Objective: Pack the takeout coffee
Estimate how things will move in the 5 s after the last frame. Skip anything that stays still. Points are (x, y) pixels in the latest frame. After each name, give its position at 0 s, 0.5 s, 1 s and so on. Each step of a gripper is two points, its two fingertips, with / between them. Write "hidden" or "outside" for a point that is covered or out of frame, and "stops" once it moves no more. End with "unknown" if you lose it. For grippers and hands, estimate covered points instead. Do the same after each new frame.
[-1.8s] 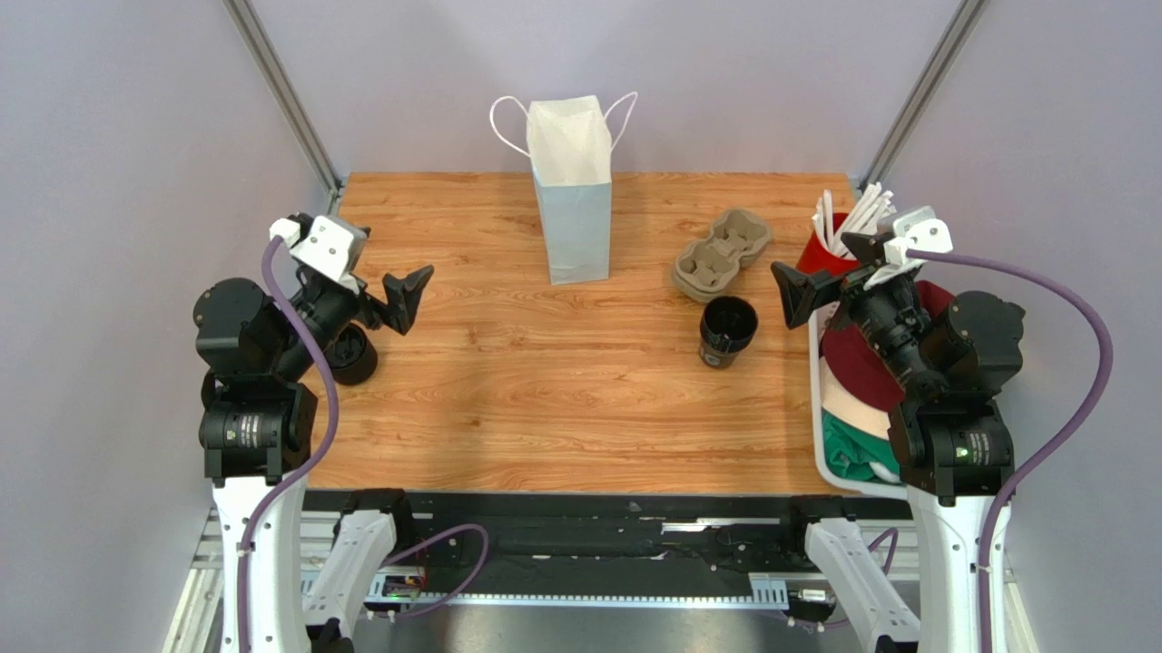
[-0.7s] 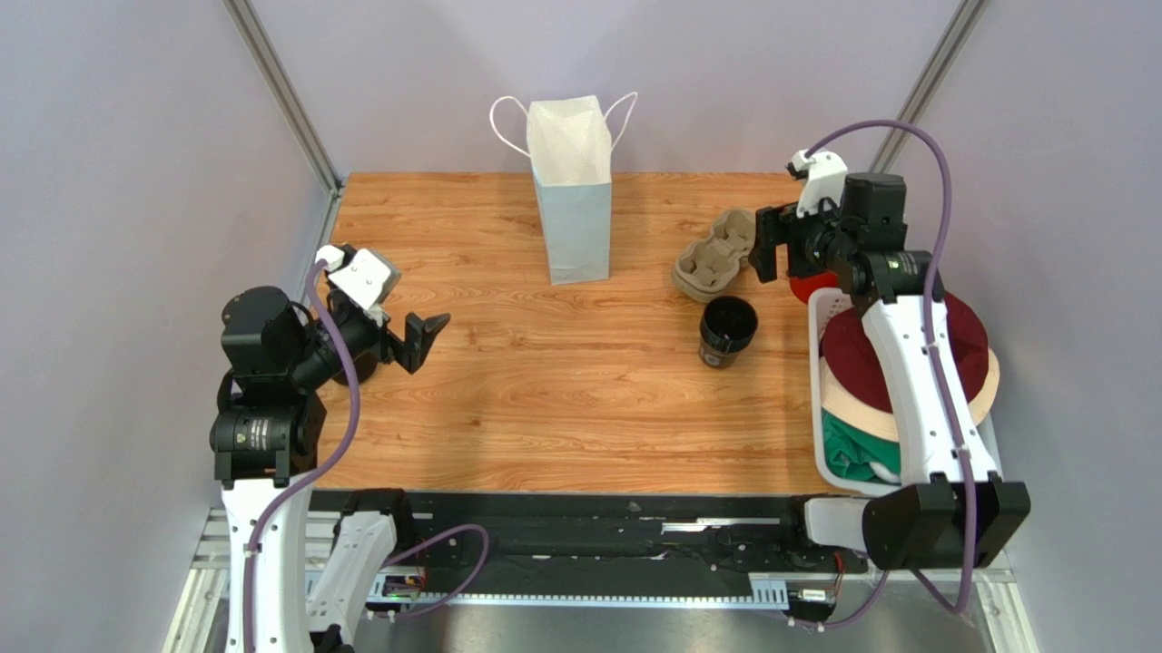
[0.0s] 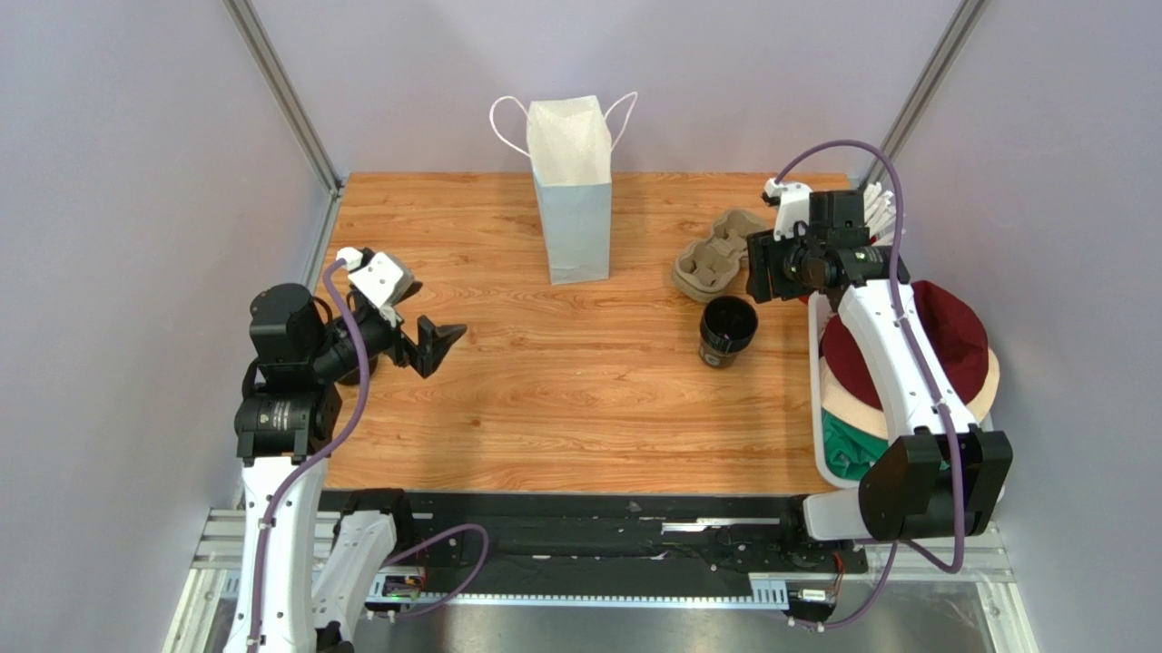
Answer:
robot's right gripper: (749, 289)/(778, 282) (740, 284)/(772, 276) (717, 232)/(754, 217) (715, 254)/(749, 235) (710, 258)/(741, 239) (708, 256)/(733, 240) (712, 260)/(730, 248) (715, 257)/(731, 247) (720, 239)/(737, 228) (727, 242)/(747, 235) (726, 237)/(755, 229)

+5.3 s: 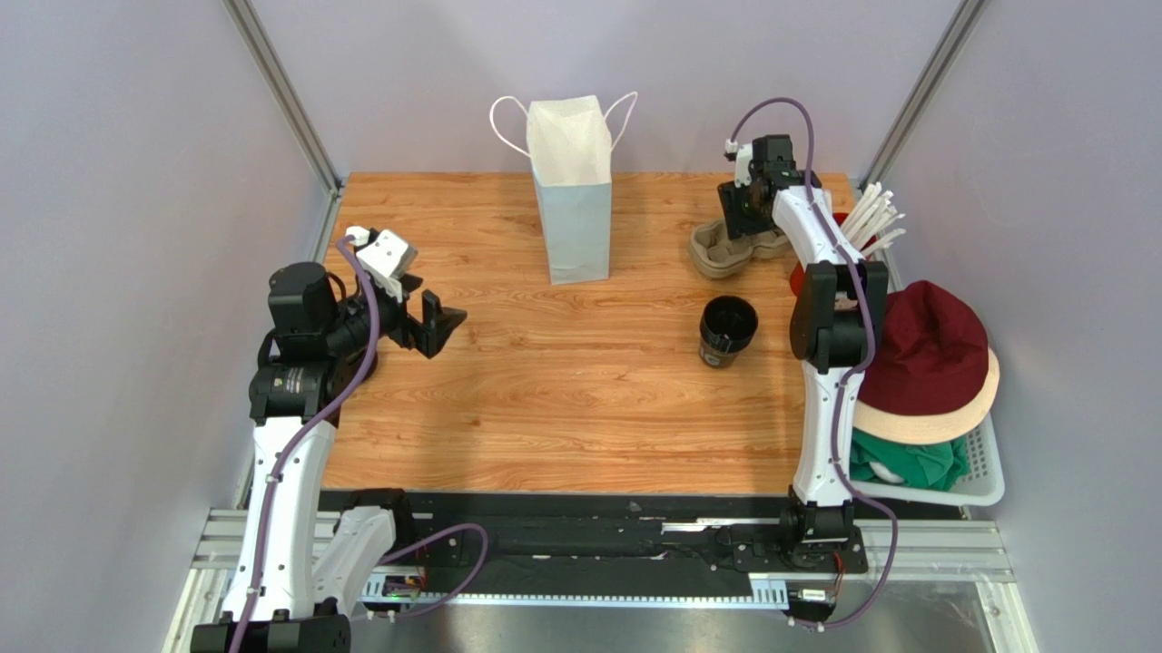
brown pulp cup carrier: (743, 241) (743, 241) (743, 241) (743, 241) (743, 241) (743, 241) (743, 240) (744, 224) (744, 205) (738, 213) (731, 232)
robot's right gripper: (733, 237)/(755, 231) (734, 232)/(754, 227) (732, 228)/(758, 222) (732, 231)/(760, 224) (735, 234)/(760, 228) (738, 236)/(754, 232) (741, 233)/(749, 231) (744, 221)/(750, 220) (746, 192)/(753, 190) (734, 215)/(740, 214) (723, 226)/(731, 224)

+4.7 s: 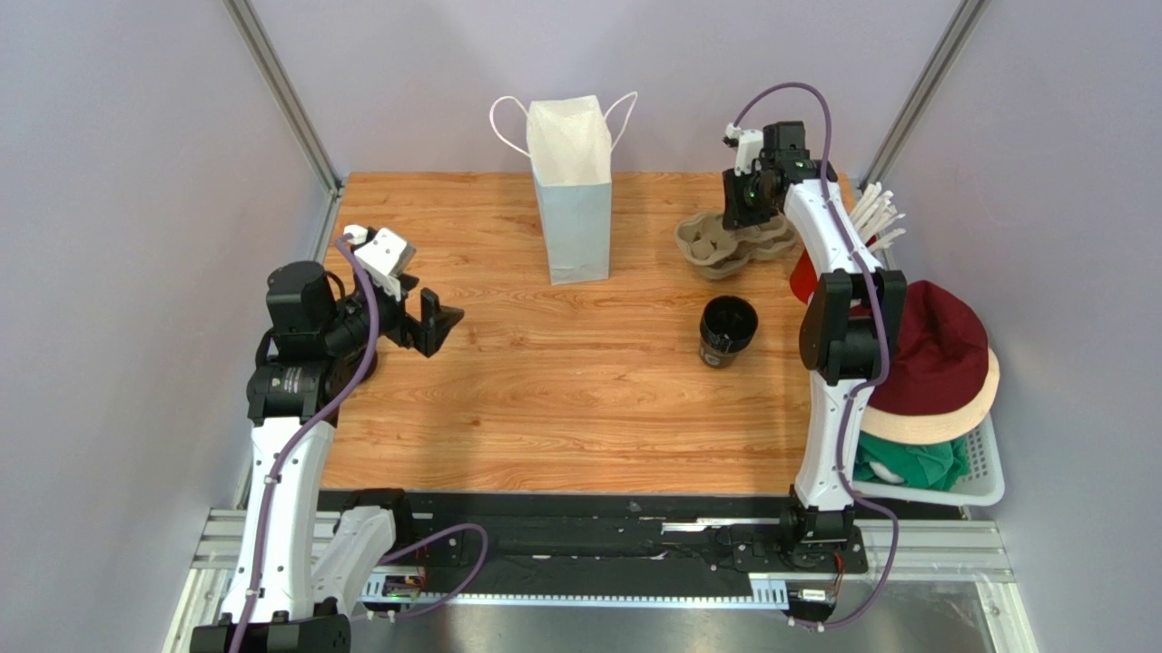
white paper bag: (572, 189) (572, 189) (572, 189) (572, 189) (572, 189) (572, 189) (572, 189) (572, 189) (573, 189) (569, 198) (556, 242)
brown pulp cup carrier: (732, 232) (730, 232) (728, 232) (728, 234) (730, 232) (733, 215) (743, 165) (749, 137) (742, 149) (721, 164) (694, 180)
robot's left gripper: (418, 280)/(461, 310) (418, 281)/(461, 310) (418, 281)/(461, 310) (418, 280)/(461, 310) (418, 280)/(461, 310) (418, 278)/(461, 307) (406, 183)/(453, 206) (459, 128)/(497, 132) (516, 120)/(523, 121) (534, 124)/(534, 124) (571, 147)/(571, 147)
robot's right gripper: (726, 226)/(733, 225) (724, 226)/(733, 224) (721, 228)/(737, 224) (715, 237)/(742, 230) (721, 236)/(735, 233) (725, 226)/(736, 223) (748, 153)/(761, 147) (739, 130)/(755, 121) (748, 149)/(765, 139) (716, 163)/(731, 151) (689, 176)/(703, 161)

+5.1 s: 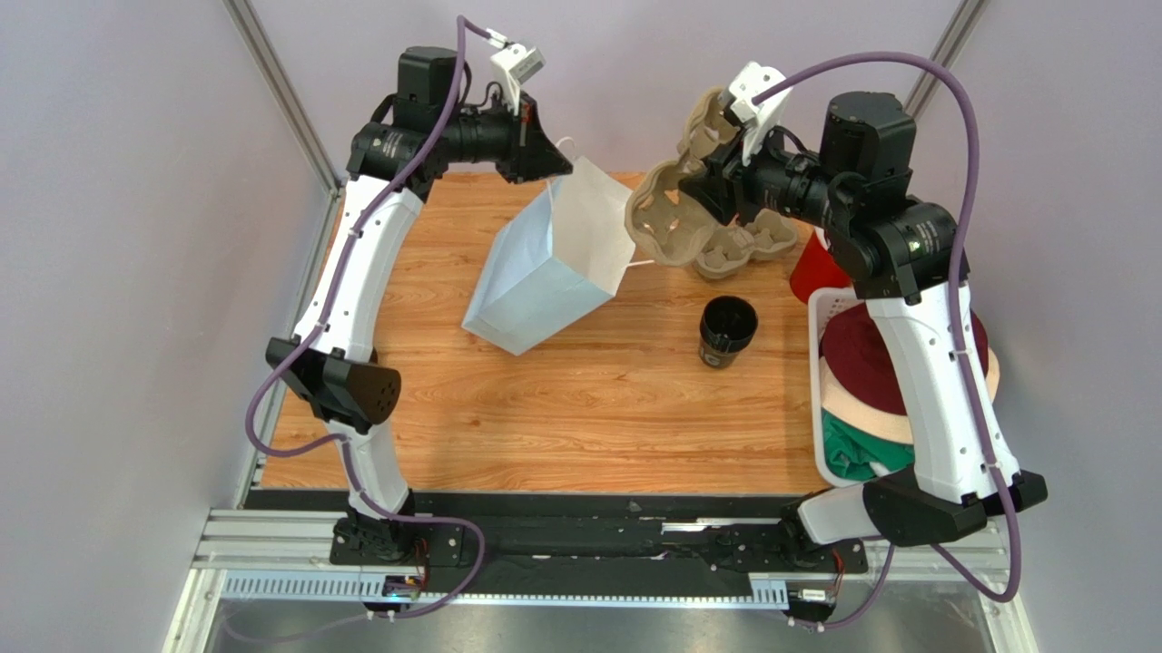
white paper bag: (552, 258) (592, 333) (594, 340) (592, 329) (577, 311) (574, 307) (574, 305) stops
brown pulp cup carrier: (686, 185) (648, 243) (620, 235) (579, 254) (573, 279) (576, 282) stops
robot's left gripper: (574, 165)/(574, 165) (574, 232)/(574, 232) (571, 231)/(571, 231) (560, 217)/(560, 217) stops
robot's right gripper: (684, 182)/(697, 166) (647, 234)/(658, 220) (625, 227)/(639, 214) (579, 243)/(592, 229) (570, 268)/(582, 258) (578, 273)/(589, 264) (582, 273)/(592, 265) stops

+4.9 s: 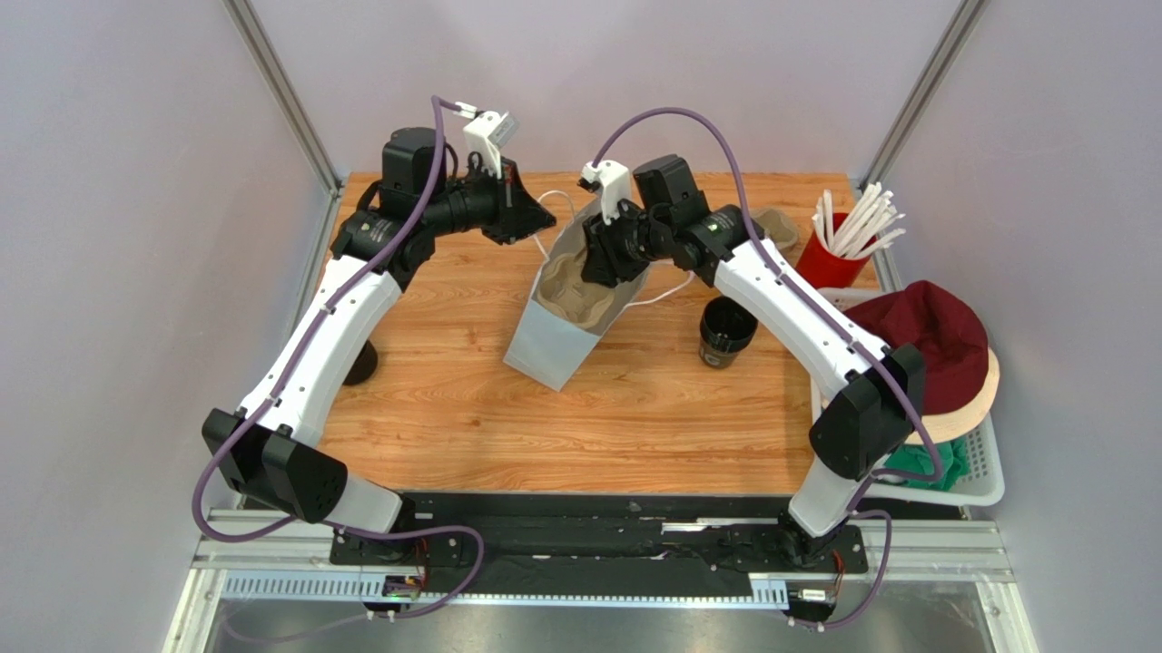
brown pulp cup carrier: (585, 281) (586, 284) (582, 290) (581, 294) (583, 302) (585, 309) (586, 313) (586, 316) stops
robot's left gripper: (556, 218)/(556, 218) (554, 217)/(554, 217) (538, 210)/(538, 210) (527, 221)/(527, 221) (526, 224)/(526, 224) (528, 231)/(528, 231) stops
robot's right gripper: (586, 275)/(595, 267) (586, 282)/(595, 275) (580, 286)/(589, 278) (580, 284)/(590, 276) (580, 288)/(592, 280) (583, 294)/(594, 286) (583, 298)/(594, 290) (584, 303)/(595, 294) (581, 309)/(600, 293) (571, 295)/(598, 269) (589, 234)/(625, 187)

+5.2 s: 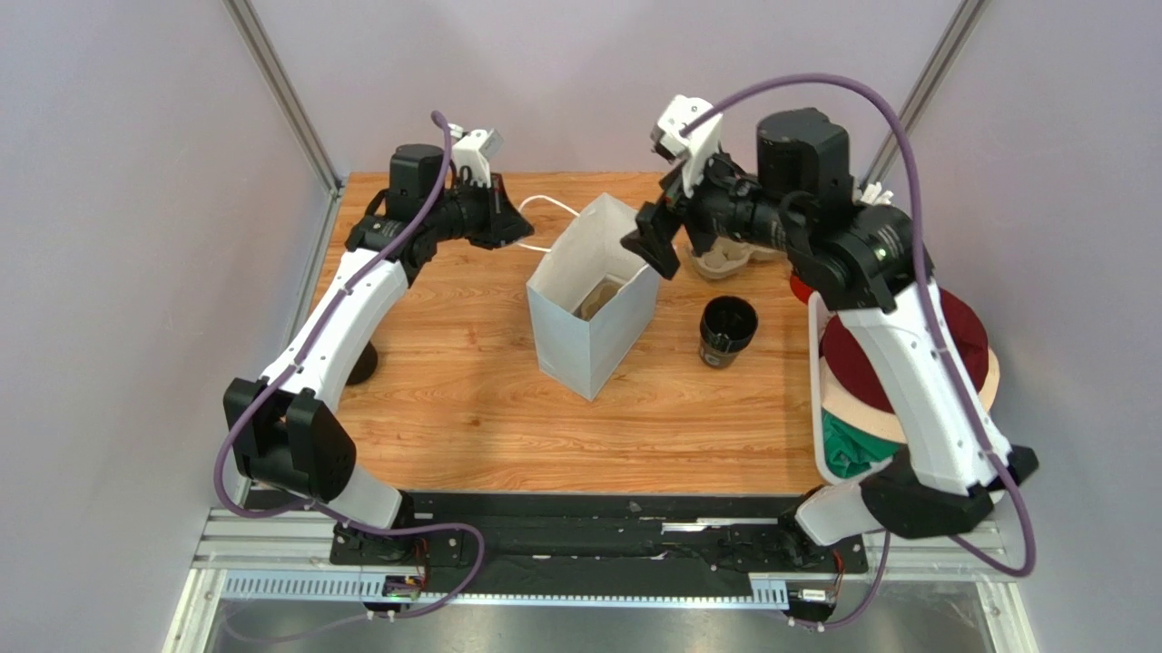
white paper bag: (594, 298) (594, 298) (592, 296) (588, 280) (584, 273) (560, 278) (553, 294) (560, 317) (553, 298) (547, 275) (539, 267)
brown pulp cup carrier: (596, 319) (596, 319) (595, 319) (592, 308) (587, 301) (557, 296) (545, 294) (549, 305) (543, 300) (542, 295) (541, 290)
robot's left gripper: (534, 229)/(534, 229) (536, 228)/(536, 228) (535, 222)/(535, 222) (534, 172)/(534, 172) (534, 200)/(534, 200) (532, 172)/(532, 172) (539, 213)/(539, 213) (540, 265)/(540, 265) (536, 218)/(536, 218) (507, 194)/(507, 194) (491, 176)/(491, 176)
robot's right gripper: (621, 240)/(658, 185) (640, 281)/(665, 235) (656, 250)/(658, 245) (661, 206)/(661, 206) (645, 257)/(645, 257) (633, 265)/(633, 265) (631, 386)/(631, 386) (633, 419)/(633, 419) (616, 357)/(616, 357) (603, 312)/(621, 274) (609, 260)/(645, 210)

